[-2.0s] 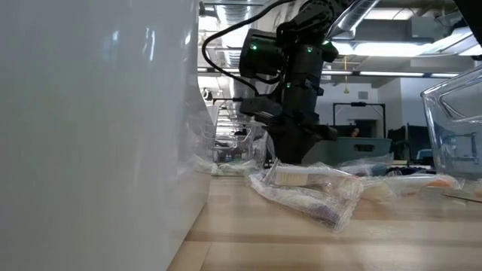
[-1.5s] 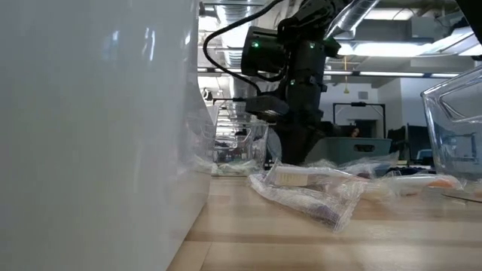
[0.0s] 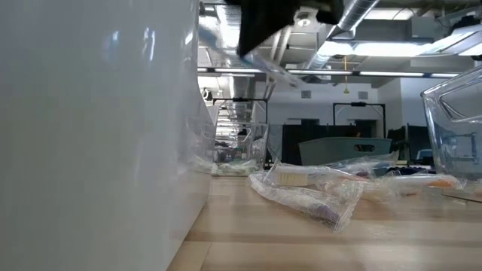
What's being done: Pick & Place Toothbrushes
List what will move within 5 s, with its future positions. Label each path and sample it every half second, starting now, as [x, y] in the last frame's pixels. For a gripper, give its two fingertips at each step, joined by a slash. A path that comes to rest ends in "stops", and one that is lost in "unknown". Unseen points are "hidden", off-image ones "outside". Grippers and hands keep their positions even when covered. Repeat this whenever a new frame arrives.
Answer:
wrapped blue toothbrush: [245, 57] [215, 9] [194, 41] hidden hidden hidden hidden hidden hidden hidden hidden
white plastic bin: [98, 132] [98, 132] [98, 132] [98, 132] [98, 132] [98, 132] [104, 132] [106, 132] stops
robot's right gripper: [243, 59]/[243, 59] outside outside outside outside [73, 58]/[73, 58] [94, 74]/[94, 74] [99, 78]/[99, 78] [102, 82]/[99, 81] [120, 88]/[93, 78] [108, 54]/[94, 44]

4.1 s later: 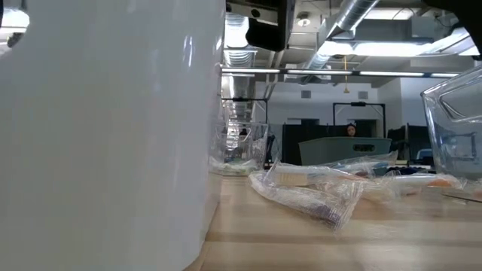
robot's left gripper: outside outside outside outside outside outside outside outside outside outside [210, 4]/outside
robot's right gripper: [109, 84]/[100, 81] [119, 86]/[91, 76] [114, 38]/[99, 28] outside outside outside outside outside outside outside [279, 47]/[280, 49]

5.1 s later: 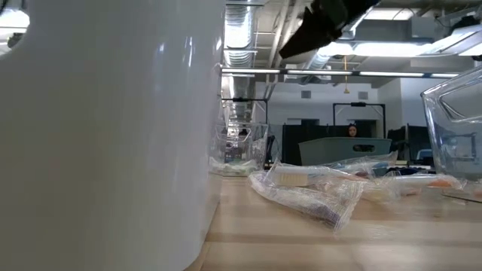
robot's left gripper: [217, 10]/[217, 3] [235, 18]/[237, 12] [249, 35]/[252, 30] [251, 32]/[254, 27] [251, 34]/[254, 29] [251, 34]/[254, 29] [252, 23]/[254, 16] outside outside [232, 7]/outside [232, 7]/outside
robot's right gripper: [280, 52]/[281, 54] [278, 70]/[280, 71] [266, 49]/[268, 52] [264, 48]/[265, 51] [264, 48]/[265, 51] [264, 50]/[265, 53] [267, 37]/[267, 43] outside [296, 64]/[290, 70] [282, 85]/[273, 90] [325, 103]/[307, 116]

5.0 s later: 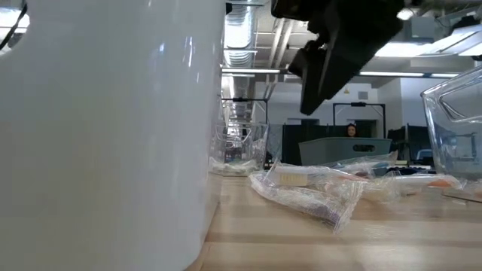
wrapped orange and white toothbrush: [322, 176] [322, 176] [322, 176] [323, 178] [324, 180] [323, 180] [323, 174] [323, 167] [322, 160] [292, 135] [262, 111]
wrapped orange toothbrush: [413, 184] [413, 184] [413, 184] [413, 184] [413, 184] [413, 184] [405, 179] [396, 173] [386, 167] [356, 166] [325, 166]
wrapped blue and white toothbrush: [357, 166] [357, 166] [357, 166] [355, 167] [352, 168] [352, 168] [340, 168] [323, 168] [307, 169] [287, 168] [266, 168]
robot's right gripper: [325, 103]/[307, 116] [351, 140]/[330, 143] [349, 152]/[324, 152] [358, 176]/[329, 175] [347, 180]/[326, 180] [339, 180]/[325, 180] [336, 183]/[324, 183] [324, 182]/[323, 182] [309, 162]/[307, 162] [275, 130]/[274, 130] [229, 87]/[228, 88]

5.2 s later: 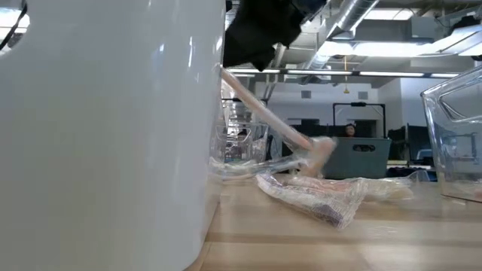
wrapped orange and white toothbrush: [250, 101] hidden hidden hidden hidden hidden hidden hidden hidden [241, 2] [241, 3]
wrapped orange toothbrush: [313, 166] [324, 174] [335, 183] [339, 187] stops
wrapped blue and white toothbrush: [258, 168] [265, 169] [273, 170] stops
robot's left gripper: [232, 4]/outside [231, 18]/[226, 8] [222, 20]/[220, 10] outside outside outside outside outside outside outside outside
robot's right gripper: [211, 68]/[211, 69] [195, 41]/[195, 42] outside outside outside outside outside outside outside outside outside

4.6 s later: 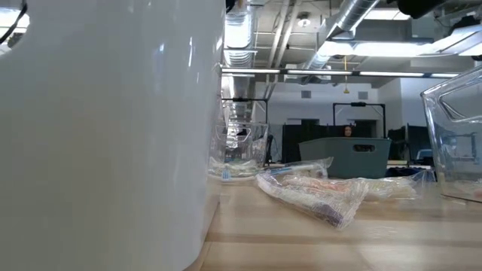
wrapped orange and white toothbrush: [241, 2] [241, 3] [242, 4] hidden hidden hidden [238, 51] [240, 50] [242, 48] stops
robot's left gripper: outside outside outside outside [235, 2]/[235, 0] [203, 44]/[202, 43] [184, 81]/[181, 80] [199, 82]/[197, 81] [199, 81]/[196, 80] [199, 81]/[197, 80] [199, 73]/[195, 71]
robot's right gripper: outside outside outside outside outside outside/[248, 16] [262, 10]/[267, 29] [239, 34]/[242, 46] [232, 63]/[235, 70] [235, 66]/[236, 69] [241, 69]/[242, 70]

